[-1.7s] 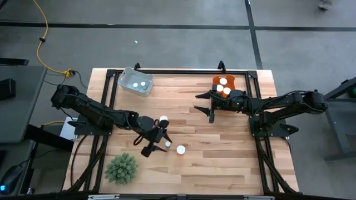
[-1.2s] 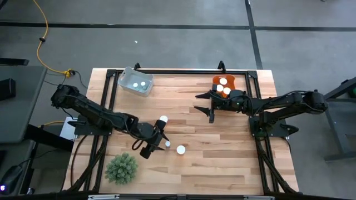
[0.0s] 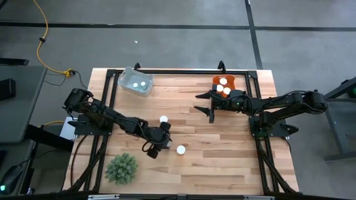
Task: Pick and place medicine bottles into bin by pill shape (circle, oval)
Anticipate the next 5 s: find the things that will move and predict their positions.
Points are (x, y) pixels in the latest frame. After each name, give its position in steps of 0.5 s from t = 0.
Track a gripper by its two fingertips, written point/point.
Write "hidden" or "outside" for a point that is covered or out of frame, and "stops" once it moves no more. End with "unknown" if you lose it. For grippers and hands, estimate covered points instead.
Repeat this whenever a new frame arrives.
small clear vial with white cap: (168, 145) (168, 145) (162, 126) (154, 101) hidden hidden hidden (144, 83) (158, 88) (167, 92) (172, 97)
robot's left gripper: (172, 142)/(169, 148) (170, 142)/(168, 146) (168, 138)/(166, 141) (151, 89)/(152, 94) (136, 71)/(139, 73) (133, 72)/(136, 74) (136, 75)/(140, 76) (139, 69)/(142, 71) (155, 76)/(157, 79) (168, 88)/(169, 92) (170, 90)/(171, 94)

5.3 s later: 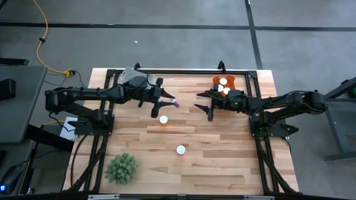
small clear vial with white cap: (175, 103) (177, 106) (177, 106) (179, 108) (185, 113) stops
robot's left gripper: (174, 98)/(174, 103) (177, 101)/(176, 106) (176, 101)/(176, 106) (179, 105)/(178, 109) (186, 110)/(185, 115) stops
robot's right gripper: (194, 104)/(196, 95) (194, 104)/(196, 95) (194, 104)/(196, 95) (194, 107)/(196, 98) (195, 116)/(194, 107) (195, 113)/(196, 105) (186, 116)/(187, 108) (182, 117)/(183, 109) stops

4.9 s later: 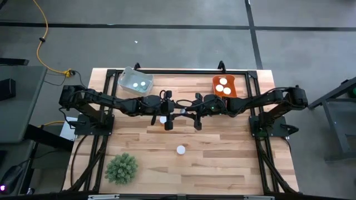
small clear vial with white cap: (184, 112) (187, 113) (203, 102) (229, 86) (234, 83) (233, 83) (232, 83) hidden hidden (231, 89) (231, 89)
robot's left gripper: (184, 109)/(185, 114) (180, 103)/(181, 112) (167, 95)/(169, 103) (166, 94)/(168, 102) (166, 94)/(168, 102) (166, 94)/(168, 102) (166, 94)/(168, 102) (166, 94)/(168, 102) (166, 94)/(168, 103) (167, 98)/(168, 106) (166, 99)/(167, 107)
robot's right gripper: (183, 115)/(183, 111) (184, 115)/(185, 112) (200, 105)/(201, 102) (220, 88)/(222, 86) (228, 85)/(231, 84) (229, 84)/(232, 83) (229, 84)/(231, 84) (228, 85)/(232, 84) (211, 89)/(214, 85) (206, 101)/(207, 95) (204, 101)/(205, 95)

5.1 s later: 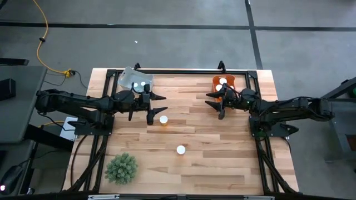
robot's left gripper: (166, 99)/(167, 107) (167, 106)/(168, 115) (167, 105)/(168, 117) (167, 104)/(168, 117) (167, 104)/(168, 117) (164, 108)/(165, 119) (162, 113)/(162, 124) (162, 112)/(163, 123) (160, 116)/(161, 127) (161, 119)/(163, 129) (164, 118)/(166, 127)

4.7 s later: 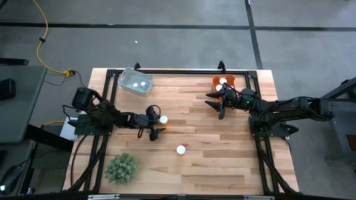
orange pill bottle with white cap: (164, 121) (164, 121) (164, 121) (172, 118) (174, 115) (176, 111) (179, 112) (180, 112) (184, 110) (194, 107) (214, 98)
robot's left gripper: (164, 119)/(166, 129) (164, 118)/(166, 126) (165, 120)/(166, 125) (172, 116)/(173, 122) (177, 106)/(178, 112) (176, 108)/(177, 114) (179, 109)/(180, 115) (180, 108)/(180, 115) (178, 109)/(179, 116) (170, 102)/(172, 111) (162, 94)/(166, 102)
robot's right gripper: (204, 101)/(205, 95) (204, 101)/(205, 95) (204, 101)/(205, 95) (201, 100)/(202, 95) (186, 107)/(188, 100) (179, 113)/(181, 102) (178, 116)/(179, 105) (178, 114)/(179, 107) (179, 115)/(180, 108) (191, 111)/(192, 104) (210, 95)/(214, 89)

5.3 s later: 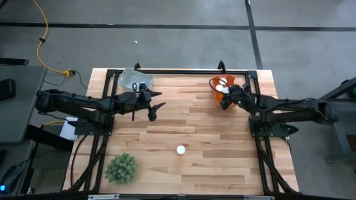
orange pill bottle with white cap: (226, 92) (228, 95) (228, 96) (228, 97) stops
robot's left gripper: (162, 94)/(165, 102) (162, 94)/(165, 102) (162, 94)/(165, 102) (162, 94)/(165, 102) (165, 101)/(166, 110) stops
robot's right gripper: (223, 93)/(228, 89) (226, 96)/(232, 93) (224, 96)/(230, 92) (216, 92)/(223, 87) (198, 108)/(200, 98) (198, 110)/(199, 99) (193, 125)/(193, 115) (178, 149)/(176, 138) (182, 155)/(179, 145) stops

